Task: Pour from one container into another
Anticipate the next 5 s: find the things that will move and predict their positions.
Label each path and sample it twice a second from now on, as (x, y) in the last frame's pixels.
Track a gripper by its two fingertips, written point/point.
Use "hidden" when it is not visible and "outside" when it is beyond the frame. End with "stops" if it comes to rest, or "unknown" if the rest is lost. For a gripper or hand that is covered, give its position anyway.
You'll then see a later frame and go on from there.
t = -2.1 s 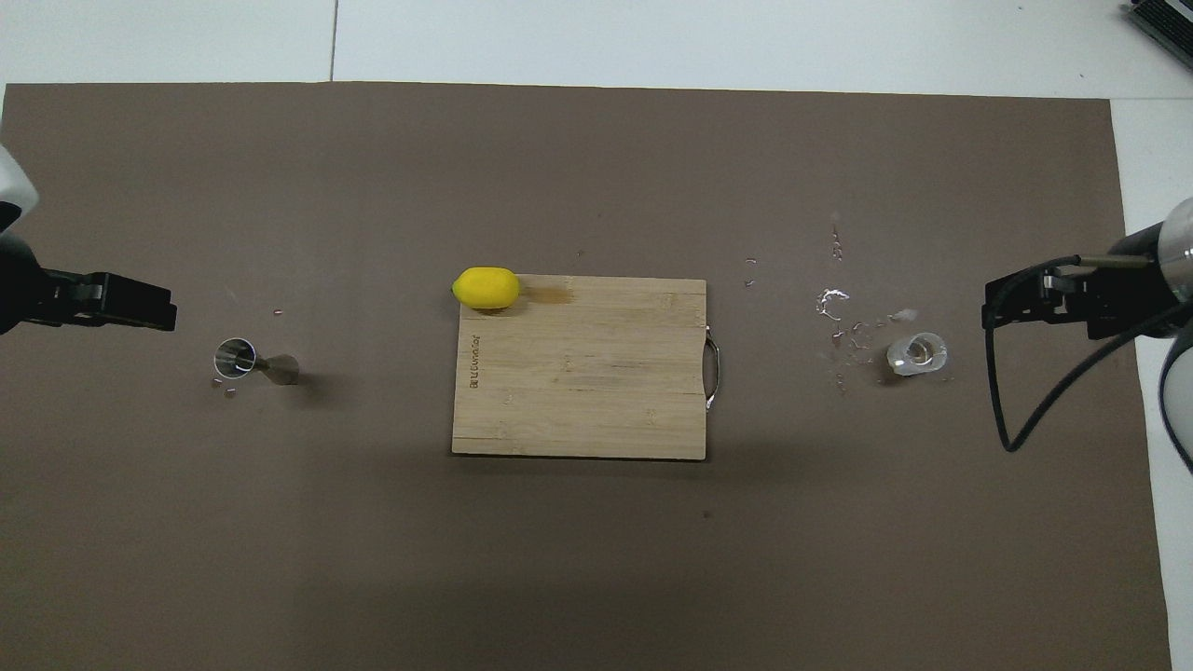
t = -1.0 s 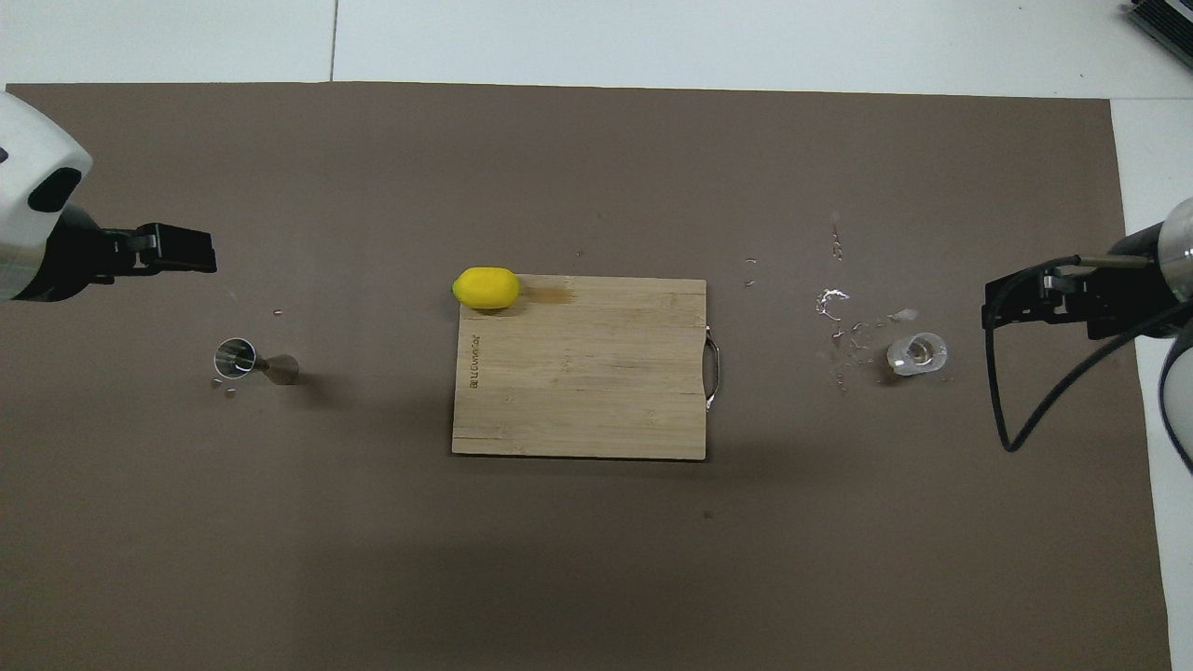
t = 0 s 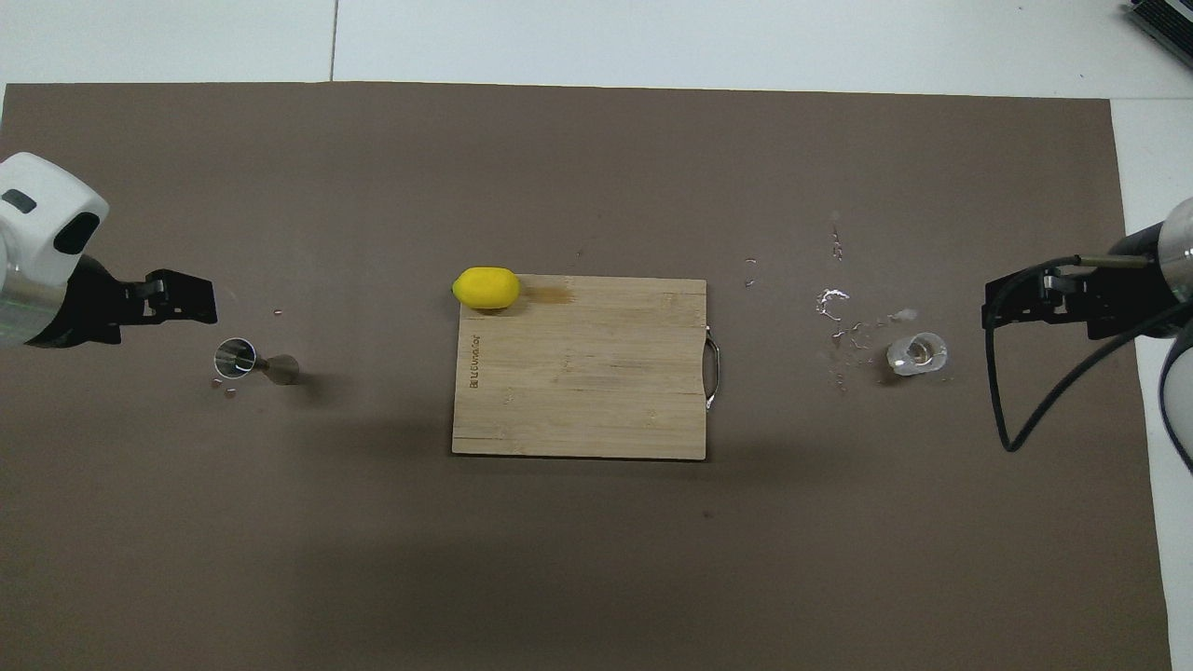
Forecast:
metal jigger: (254, 362) (254, 362) (254, 362) (254, 362) (254, 362) (254, 362) (254, 362) (254, 362) (254, 361) (254, 358) (275, 336)
robot's left gripper: (212, 314)/(122, 333) (204, 331)/(116, 353) (147, 347)/(93, 347) (155, 354)/(128, 318) (179, 374)/(171, 316) (228, 395)/(220, 327) (217, 401)/(204, 332) (235, 392)/(218, 324) (250, 389)/(234, 323) (253, 368)/(244, 331) (268, 344)/(260, 305)

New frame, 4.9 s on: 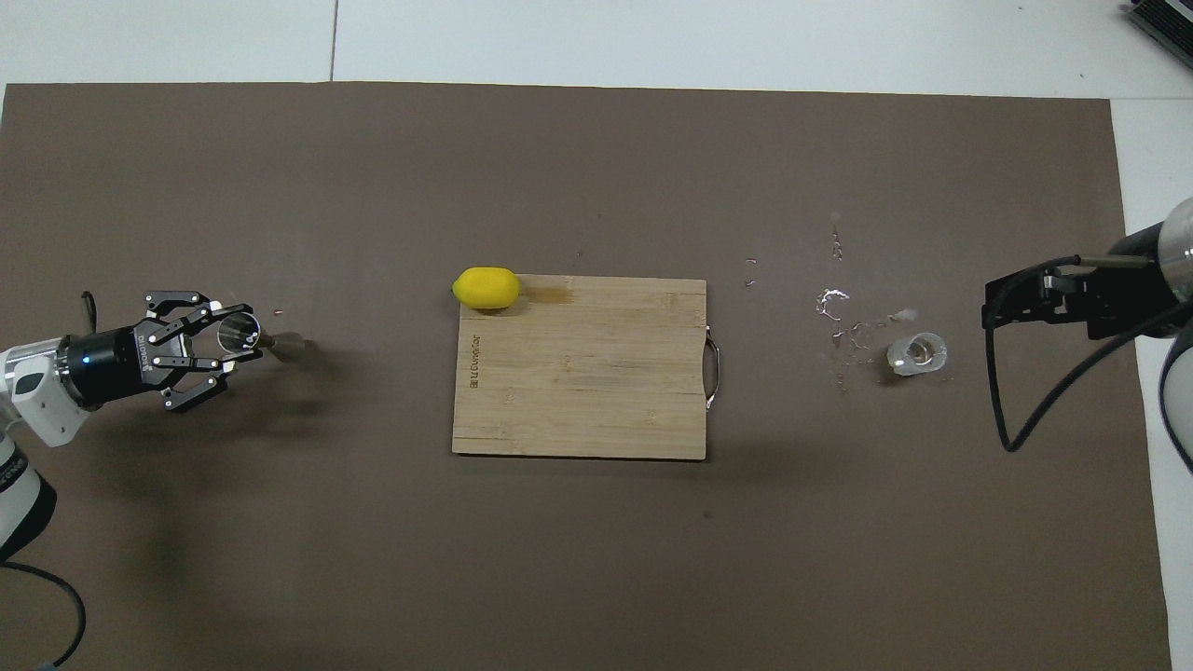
metal jigger: (257, 337) (392, 325) (522, 316) (592, 321) (592, 333) stops
robot's left gripper: (259, 348)/(251, 310) (391, 333)/(389, 291) (539, 316)/(532, 276) (616, 332)/(602, 295) (611, 341)/(597, 304) (607, 358)/(581, 292) (555, 351)/(528, 286) (457, 396)/(444, 330) (325, 427)/(332, 358) (201, 420)/(224, 351) (159, 384)/(166, 314)
robot's right gripper: (1089, 326)/(989, 317) (1089, 326)/(989, 317) (1089, 326)/(989, 317) (1089, 326)/(989, 317) (1089, 326)/(989, 317) (1096, 326)/(996, 316) (1095, 345)/(1001, 306) (1060, 363)/(1004, 290) (1036, 357)/(1005, 286) (1006, 351)/(986, 283) (951, 362)/(936, 299)

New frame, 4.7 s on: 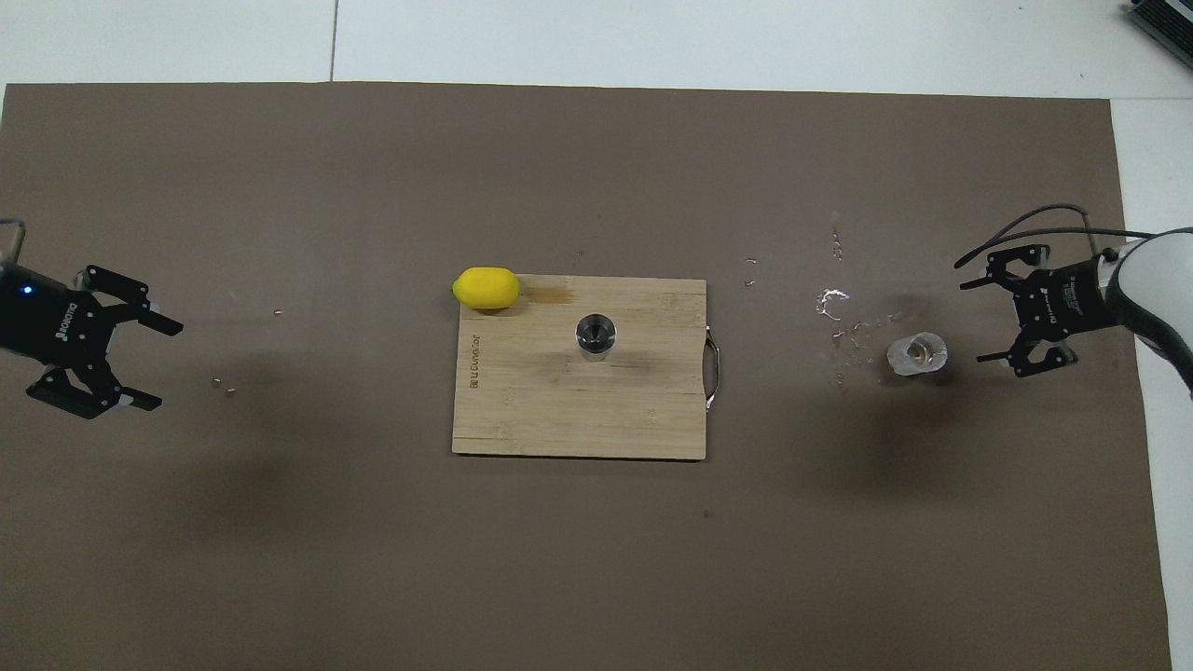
small clear glass: (917, 354) (917, 354) (917, 354) (917, 354) (916, 352) (897, 342) (824, 330) (729, 321) (674, 307) (640, 309) (631, 320)
robot's left gripper: (160, 401)/(179, 332) (176, 365)/(165, 298) (169, 360)/(120, 299) (197, 361)/(122, 315) (166, 358)/(85, 319) (152, 349)/(66, 315) (147, 320)/(45, 310) (143, 318)/(40, 309) (128, 351)/(22, 343) stops
robot's right gripper: (982, 354)/(966, 288) (942, 375)/(927, 313) (931, 385)/(916, 323) (923, 385)/(909, 328) (913, 374)/(904, 333) (906, 361)/(900, 327) (818, 352)/(813, 316) (731, 344)/(730, 308) (678, 329)/(678, 290) (651, 327)/(646, 289) (654, 333)/(643, 295)

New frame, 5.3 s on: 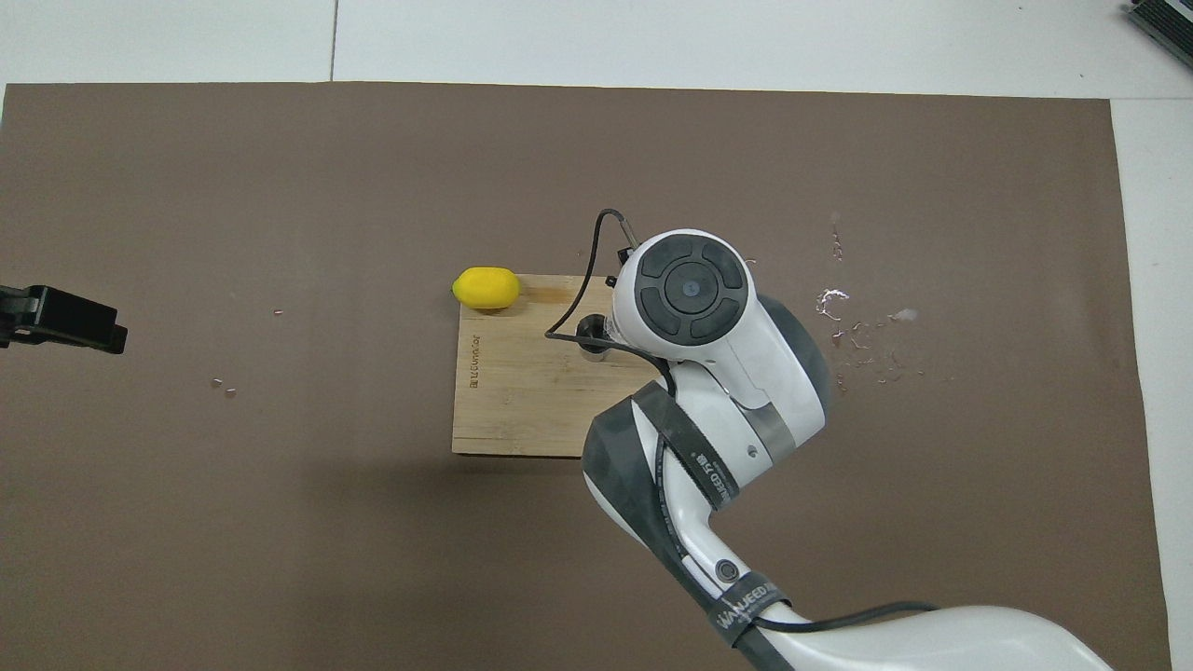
small clear glass: (621, 326) (613, 326) hidden hidden (630, 320) (698, 303) (800, 304) (881, 329) (914, 347) stops
robot's left gripper: (118, 341)/(11, 336) (116, 341)/(9, 337) (117, 341)/(10, 337) (116, 340)/(9, 337) (116, 340)/(9, 337) (116, 340)/(9, 337) (116, 340)/(9, 337) (130, 339)/(23, 339) (148, 332)/(41, 334) (169, 327)/(61, 334) (160, 326)/(52, 334)
robot's right gripper: (653, 332)/(639, 295) (652, 331)/(637, 294) (650, 334)/(634, 298) (650, 335)/(634, 298) (649, 339)/(637, 301) (697, 322)/(693, 284) (796, 323)/(792, 287) (891, 352)/(885, 317) (907, 365)/(900, 331) (916, 363)/(908, 319) (981, 362)/(967, 295)

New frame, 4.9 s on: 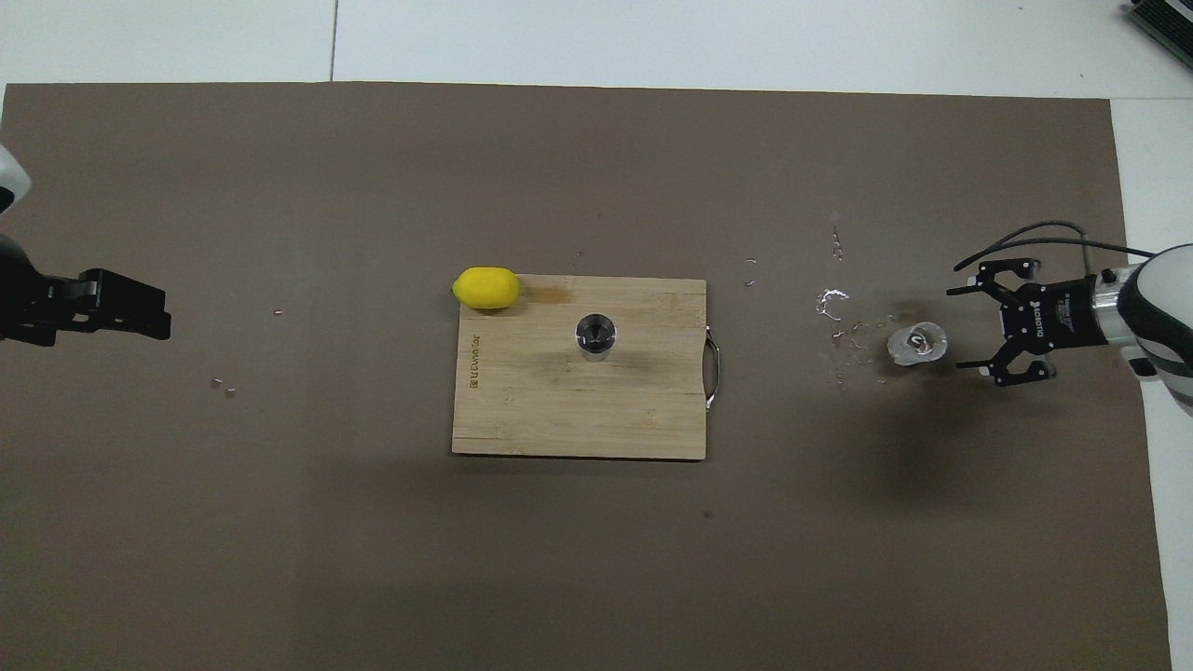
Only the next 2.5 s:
robot's left gripper: (164, 327)/(56, 334) (136, 324)/(28, 333) (102, 320)/outside stops
robot's right gripper: (956, 360)/(948, 294) (989, 369)/(945, 311) (979, 343)/(901, 316) (1039, 303)/(943, 283) (1055, 312)/(952, 299) (1039, 316)/(937, 309)

